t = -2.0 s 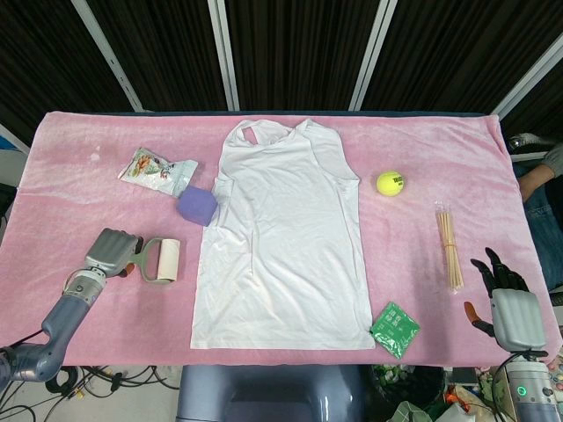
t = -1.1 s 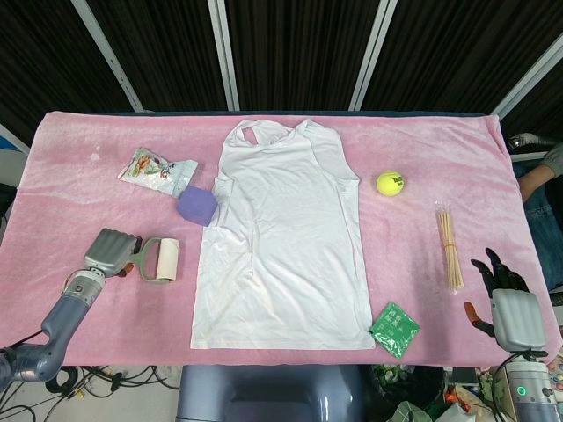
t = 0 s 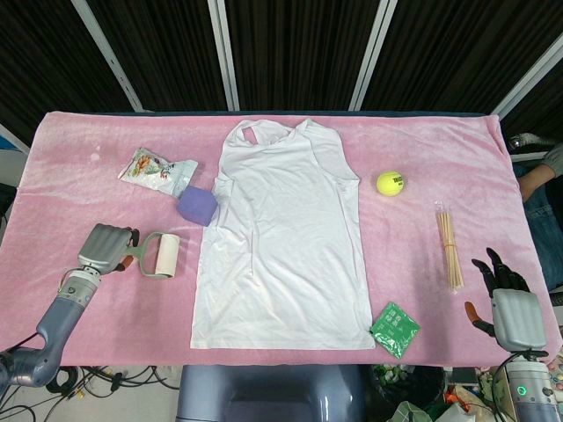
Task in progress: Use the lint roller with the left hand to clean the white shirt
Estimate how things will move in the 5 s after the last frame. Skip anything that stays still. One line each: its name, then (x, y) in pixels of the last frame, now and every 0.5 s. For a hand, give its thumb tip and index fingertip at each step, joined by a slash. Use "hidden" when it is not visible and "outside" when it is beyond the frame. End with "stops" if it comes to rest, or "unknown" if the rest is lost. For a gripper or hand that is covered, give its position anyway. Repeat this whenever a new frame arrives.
green-handled lint roller: (149, 253) (157, 242) (194, 241) (218, 250) (234, 257) (254, 257) (272, 255) (273, 253) (232, 250) (226, 250) (253, 250)
left robot hand: (132, 257)/(135, 243) (142, 248)/(144, 234) (178, 245)/(183, 231) (203, 253)/(207, 239) (220, 259)/(225, 246) (242, 260)/(247, 247) (260, 258)/(266, 245) (261, 256)/(267, 244) (223, 254)/(229, 241) (217, 253)/(223, 240) (245, 252)/(253, 240)

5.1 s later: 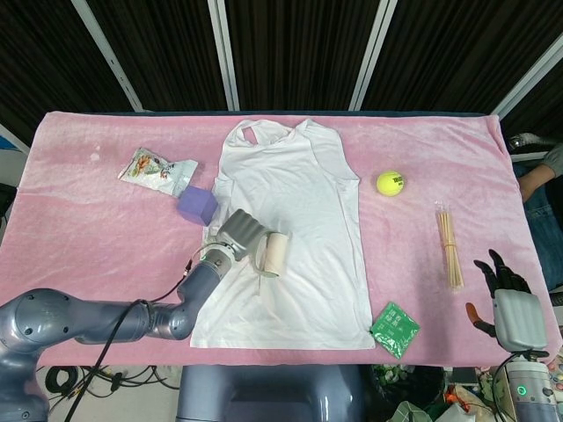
green-handled lint roller: (259, 251) (271, 247) (236, 242) (201, 245) (232, 247) (257, 248) (246, 249) (203, 250) (197, 251) (164, 249) (154, 252)
left robot hand: (251, 251)/(259, 240) (263, 248)/(272, 236) (229, 244)/(237, 231) (195, 248)/(204, 234) (226, 250)/(235, 236) (250, 250)/(260, 237) (240, 251)/(249, 238) (199, 251)/(208, 237) (192, 252)/(201, 238) (150, 257)/(159, 240) (136, 261)/(147, 239)

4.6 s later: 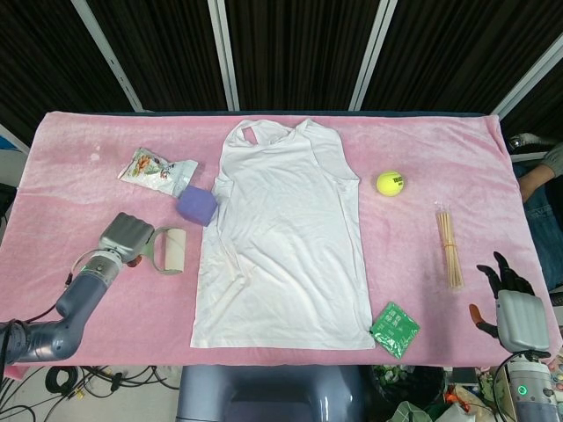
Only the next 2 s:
left robot hand: (140, 258)/(149, 241) (135, 261)/(146, 239) (128, 264)/(143, 236) (114, 263)/(130, 229) (96, 263)/(104, 227)

